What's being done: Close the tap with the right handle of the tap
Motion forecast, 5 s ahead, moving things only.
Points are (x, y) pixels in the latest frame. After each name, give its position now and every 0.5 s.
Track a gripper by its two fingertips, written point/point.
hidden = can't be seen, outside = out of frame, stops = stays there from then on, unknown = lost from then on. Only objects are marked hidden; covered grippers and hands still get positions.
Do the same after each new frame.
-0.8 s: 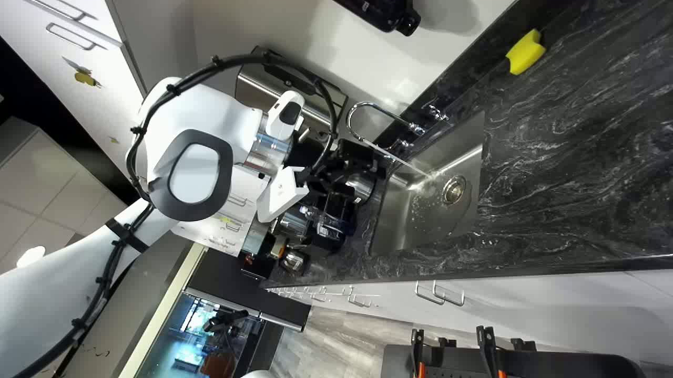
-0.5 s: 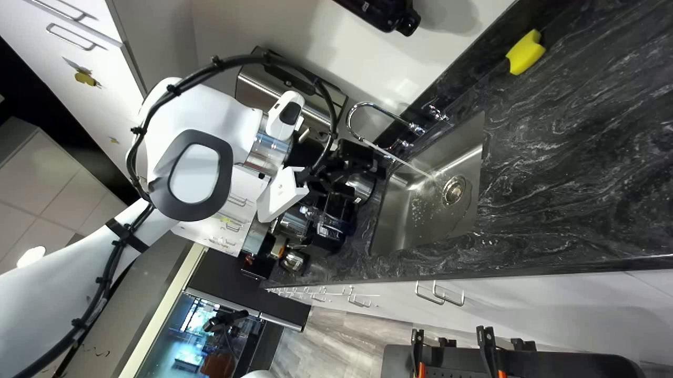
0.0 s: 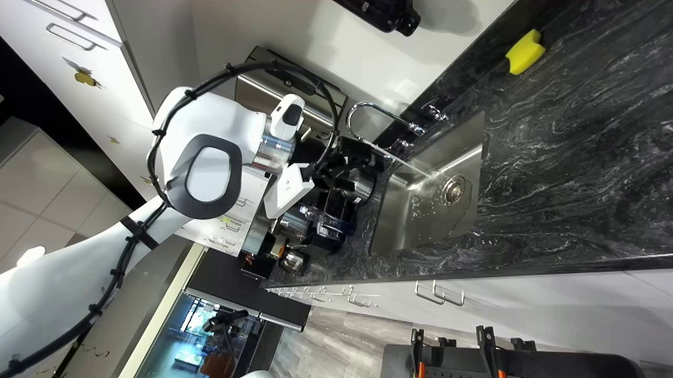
gripper: (381, 168)/(355, 187) (381, 162)/(361, 181) (387, 149)/(371, 169) (390, 147)/(374, 166) (393, 145)/(376, 163) (402, 129)/(387, 149) (408, 123)/(393, 143) (420, 126)/(411, 138) (424, 121)/(423, 121) (428, 113)/(427, 113) (432, 110)/(432, 110)

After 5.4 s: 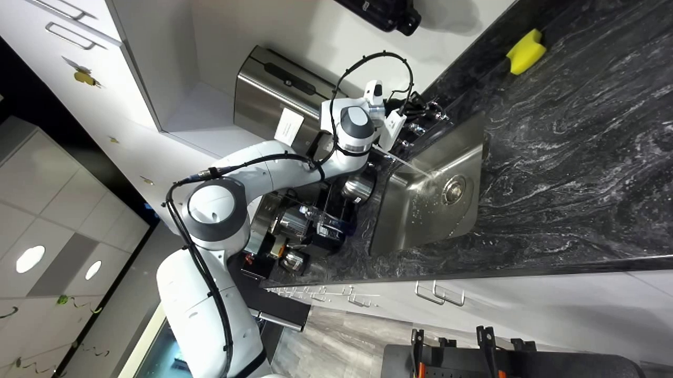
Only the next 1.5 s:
gripper: (434, 108)/(433, 108) (438, 100)/(438, 100) (439, 97)/(439, 97) (437, 94)/(437, 94)

